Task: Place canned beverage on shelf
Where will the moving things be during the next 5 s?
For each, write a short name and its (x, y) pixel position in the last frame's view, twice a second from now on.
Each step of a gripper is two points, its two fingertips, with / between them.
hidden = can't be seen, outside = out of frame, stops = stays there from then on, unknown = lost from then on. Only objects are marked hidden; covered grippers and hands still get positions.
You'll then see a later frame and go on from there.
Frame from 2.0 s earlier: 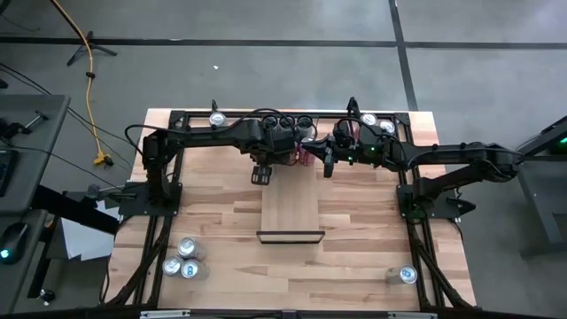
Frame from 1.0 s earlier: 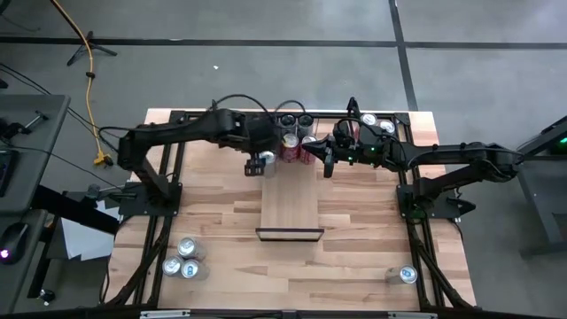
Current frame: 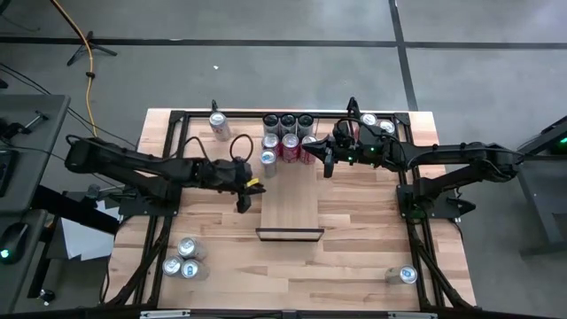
robot's left gripper: (264, 187)/(264, 188) (266, 175)/(266, 175) (268, 171)/(268, 171) (267, 174)/(267, 174) (242, 146)/(242, 146) (243, 146)/(243, 146) (243, 145)/(243, 146) (243, 145)/(243, 146) (243, 140)/(243, 141) stops
robot's right gripper: (303, 146)/(303, 146) (303, 146)/(303, 146) (303, 146)/(303, 146) (303, 144)/(303, 144) (303, 142)/(303, 142) (303, 141)/(303, 141) (302, 140)/(304, 135) (300, 149)/(304, 132) (345, 214)/(351, 199) (385, 262)/(406, 254) (399, 279)/(423, 273)

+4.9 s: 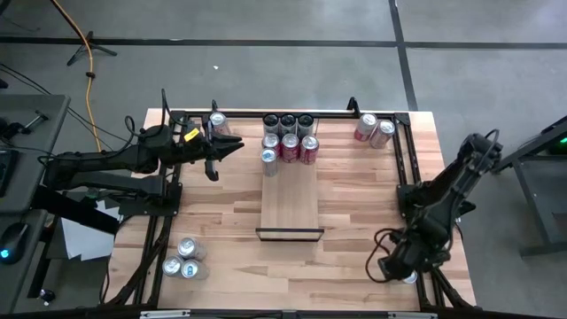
slim silver can with blue tab: (401, 276) (401, 276) (401, 276) (398, 265) (388, 240) (379, 214) (372, 201) (367, 200) stops
robot's right gripper: (399, 279)/(423, 273) (397, 279)/(420, 270) (396, 282)/(418, 273) (400, 282)/(414, 275) (391, 257)/(402, 247) (380, 215)/(389, 204) (371, 204)/(380, 195) (368, 207)/(381, 194) (373, 208)/(386, 195) (365, 191)/(384, 192) (362, 190)/(380, 195)

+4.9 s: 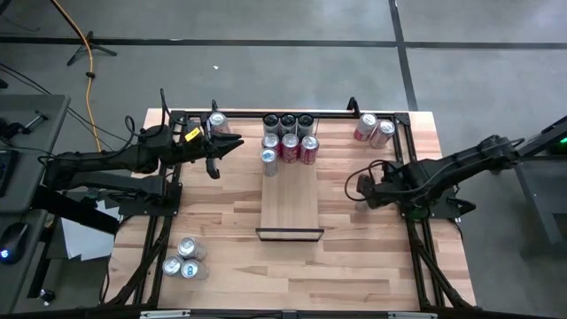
slim silver can with blue tab: (367, 201) hidden hidden hidden hidden hidden (348, 196) (347, 193) (346, 191) (327, 184) (299, 168)
robot's right gripper: (364, 190)/(383, 195) (360, 194)/(379, 198) (363, 195)/(376, 196) (348, 192)/(358, 185) (348, 191)/(357, 181) (347, 193)/(356, 181) (350, 196)/(352, 181) (347, 193)/(346, 177) (348, 192)/(348, 177) (337, 183)/(340, 170) (300, 166)/(305, 153)

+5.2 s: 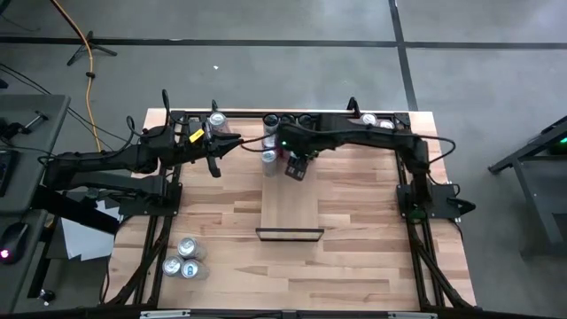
slim silver can with blue tab: (287, 160) (288, 163) (293, 165) stops
robot's left gripper: (241, 136)/(242, 137) (241, 136)/(242, 137) (241, 136)/(242, 137) (241, 135)/(241, 136) (243, 145)/(244, 146) (243, 142)/(243, 143) (247, 152)/(247, 153) (240, 153)/(240, 154) stops
robot's right gripper: (295, 162)/(300, 150) (294, 166)/(301, 152) (290, 164)/(297, 148) (310, 166)/(313, 153) (339, 178)/(339, 177) (320, 175)/(320, 175) (319, 164)/(319, 164) (318, 165)/(318, 165) (318, 166)/(318, 165) (316, 171)/(316, 170) (306, 174)/(306, 174)

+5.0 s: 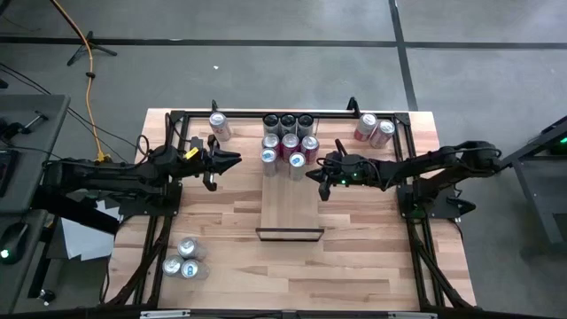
slim silver can with blue tab: (297, 167) (297, 167) (297, 167) (295, 166) (293, 165) (291, 165) (289, 165) stops
robot's right gripper: (306, 174)/(306, 174) (305, 170)/(305, 170) (305, 169)/(305, 169) (303, 168)/(303, 168) (304, 164)/(304, 164) (300, 165)/(300, 165) (298, 163)/(298, 163) (294, 163)/(294, 163) (300, 165)/(300, 165) (305, 156)/(305, 156) (305, 150)/(305, 150)

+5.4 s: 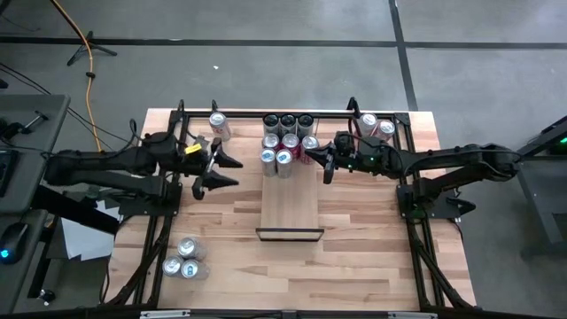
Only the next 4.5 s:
robot's left gripper: (243, 168)/(239, 181) (229, 236)/(217, 254) (191, 269)/(182, 291) (193, 257)/(185, 277) (196, 257)/(187, 276) (199, 260)/(191, 275) (200, 267)/(195, 278) (226, 181)/(224, 193) (258, 182)/(256, 193) (275, 182)/(274, 192)
robot's right gripper: (306, 151)/(306, 151) (309, 156)/(309, 156) (310, 158)/(310, 158) (310, 159)/(310, 159) (311, 157)/(311, 157) (312, 157)/(312, 157) (312, 157)/(312, 157) (312, 157)/(312, 157) (311, 161)/(311, 161) (331, 159)/(331, 159)

